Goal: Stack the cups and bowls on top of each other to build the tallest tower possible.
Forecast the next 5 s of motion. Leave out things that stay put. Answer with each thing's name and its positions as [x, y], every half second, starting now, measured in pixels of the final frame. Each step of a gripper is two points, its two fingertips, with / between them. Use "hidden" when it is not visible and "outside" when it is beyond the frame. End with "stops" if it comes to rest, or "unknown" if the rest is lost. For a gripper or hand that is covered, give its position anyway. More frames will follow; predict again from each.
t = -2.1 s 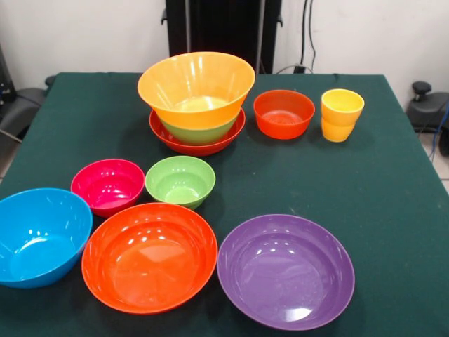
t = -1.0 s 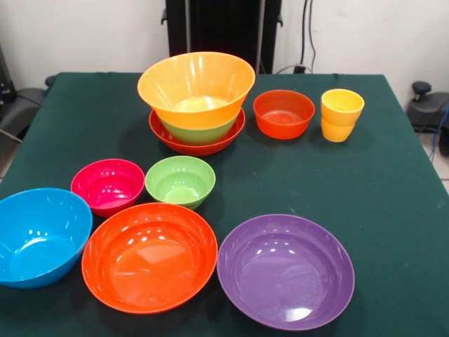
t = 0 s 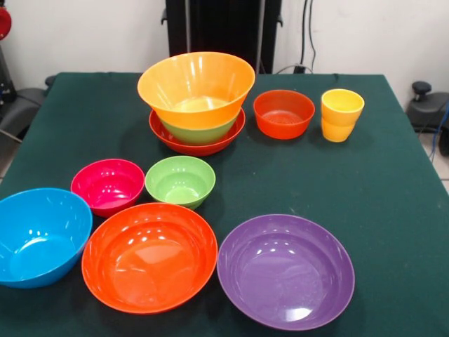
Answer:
gripper: outside outside outside [3, 99]/outside [33, 109]/[16, 97] [51, 122]/[35, 110] [45, 132]/[31, 118] [35, 137]/[24, 122] [112, 125]/[100, 110] [146, 108]/[137, 94] [128, 102]/[121, 89]

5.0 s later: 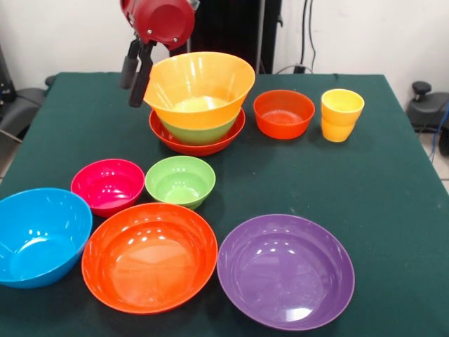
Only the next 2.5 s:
gripper: [129, 103]/[122, 89] [119, 107]/[112, 93] [71, 88]/[71, 75] [39, 88]/[42, 76] [42, 99]/[45, 86] [22, 57]/[29, 47]

